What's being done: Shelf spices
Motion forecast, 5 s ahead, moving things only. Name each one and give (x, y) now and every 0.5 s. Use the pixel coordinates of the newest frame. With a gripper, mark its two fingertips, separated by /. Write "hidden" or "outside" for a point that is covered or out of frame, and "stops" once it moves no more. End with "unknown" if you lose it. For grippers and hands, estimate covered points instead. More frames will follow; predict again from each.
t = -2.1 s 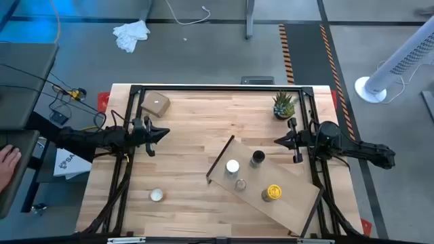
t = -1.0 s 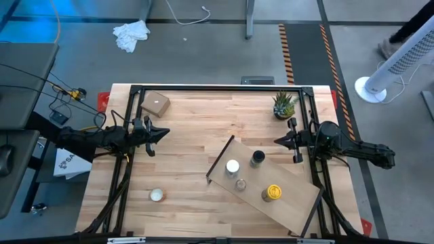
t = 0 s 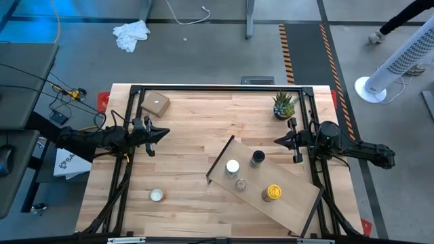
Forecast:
robot's left gripper: (169, 130)/(169, 130) (169, 130)/(169, 130) (169, 130)/(169, 130) (169, 130)/(169, 130) (169, 130)/(169, 130) (169, 130)/(169, 130) (165, 123)/(165, 123) (161, 104)/(161, 104) (174, 99)/(174, 99) (183, 109)/(183, 109) (184, 111)/(184, 111)
robot's right gripper: (274, 141)/(274, 141) (274, 141)/(274, 141) (274, 141)/(274, 141) (274, 141)/(274, 141) (320, 100)/(320, 100) (306, 100)/(306, 100) (303, 91)/(303, 91) (279, 119)/(279, 119) (322, 173)/(322, 173) (331, 191)/(331, 191) (325, 199)/(325, 199)

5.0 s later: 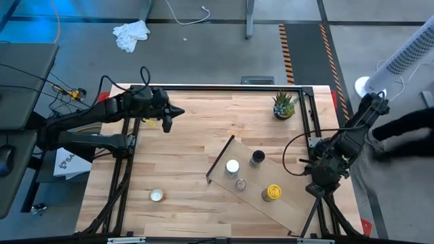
wooden shelf with black frame: (264, 186) (248, 182) (231, 175) (226, 169) (224, 156) (224, 143) (221, 136) (216, 138) stops
white-lidded spice jar: (232, 169) (214, 166) (197, 166) (191, 163) (190, 153) (192, 142) (188, 134) (183, 136) stops
small clear spice jar: (240, 185) (224, 182) (209, 180) (204, 176) (204, 165) (206, 153) (202, 145) (197, 146) stops
black-lidded spice jar: (257, 159) (239, 155) (220, 151) (212, 146) (209, 135) (208, 123) (204, 116) (200, 118) stops
yellow-lidded spice jar: (272, 193) (255, 186) (239, 180) (234, 173) (233, 159) (234, 144) (229, 136) (225, 138) stops
robot's left gripper: (184, 111)/(184, 111) (177, 131)/(177, 131) (175, 155)/(175, 155) (179, 152)/(179, 152) (180, 139)/(180, 139) (179, 132)/(179, 132) (177, 126)/(177, 126) (170, 125)/(170, 125) (168, 123)/(168, 123) (165, 112)/(166, 113) (170, 93)/(174, 102)
robot's right gripper: (325, 199)/(325, 199) (305, 188)/(305, 188) (285, 173)/(285, 173) (276, 161)/(276, 161) (273, 145)/(273, 145) (270, 125)/(270, 125) (266, 122)/(266, 122) (262, 122)/(262, 122) (267, 124)/(267, 124) (283, 117)/(283, 117) (293, 114)/(293, 114)

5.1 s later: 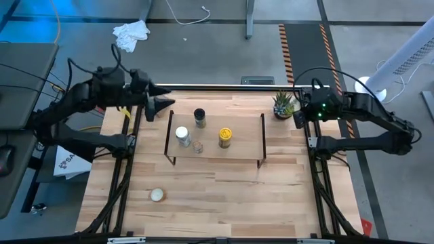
white-lidded spice jar: (183, 136) (183, 136) (183, 136) (183, 136) (183, 136) hidden (183, 136) (177, 142) (166, 154) (155, 165) (154, 166)
robot's left gripper: (172, 89)/(176, 99) (184, 81)/(187, 96) (180, 81)/(184, 96) (174, 113)/(177, 129) (179, 125)/(174, 141) (191, 130)/(183, 144) (189, 131)/(182, 145) (180, 128)/(178, 137) (148, 157)/(144, 167) (156, 162)/(156, 170) (155, 159)/(157, 173)

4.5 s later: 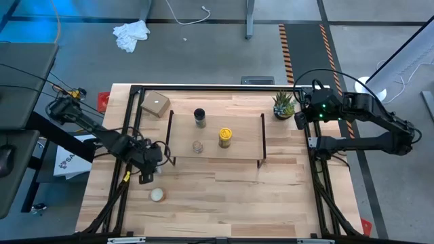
small clear spice jar: (197, 146) (197, 146) (197, 146) (197, 146) hidden hidden hidden hidden hidden (167, 184) (167, 184)
robot's left gripper: (156, 161)/(156, 170) (155, 159)/(157, 173) (159, 147)/(159, 164) (195, 129)/(194, 146) (204, 141)/(200, 157) (202, 142)/(200, 151) (172, 177)/(167, 185) (174, 180)/(170, 188) (174, 178)/(169, 189) (189, 132)/(187, 146) (205, 105)/(202, 119)

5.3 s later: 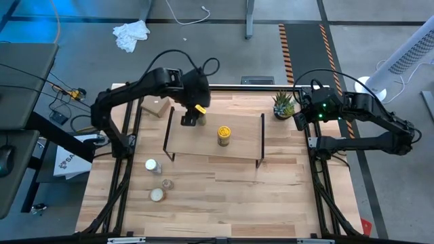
black-lidded spice jar: (200, 115) (200, 115) (200, 115) (200, 116) hidden hidden hidden (178, 177) stops
robot's left gripper: (203, 102)/(201, 115) (203, 104)/(201, 116) (200, 108)/(198, 119) (202, 110)/(201, 118) (184, 142)/(179, 151) (182, 171)/(177, 179) (185, 169)/(177, 183) (186, 137)/(181, 153) (222, 112)/(220, 130) (231, 122)/(231, 139) (229, 122)/(227, 138)

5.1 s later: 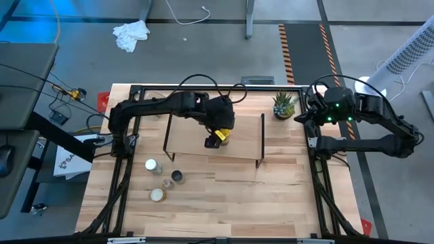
yellow-lidded spice jar: (224, 136) (224, 136) (224, 136) (205, 132) hidden hidden (207, 187) (205, 186) (201, 180) hidden (200, 179)
robot's left gripper: (228, 124)/(225, 139) (226, 126)/(224, 141) (227, 129)/(226, 140) (209, 127)/(207, 137) (194, 160)/(190, 171) (207, 180)/(202, 190) (211, 183)/(207, 192) (211, 181)/(206, 192) (215, 167)/(210, 180) (216, 171)/(210, 184) (193, 144)/(191, 159)
robot's right gripper: (294, 120)/(294, 120) (294, 117)/(294, 117) (294, 117)/(294, 117) (294, 118)/(294, 118) (291, 119)/(291, 119) (291, 125)/(291, 125) (290, 128)/(290, 128) (291, 129)/(291, 129) (291, 129)/(291, 129) (291, 129)/(291, 129) (289, 126)/(289, 126)

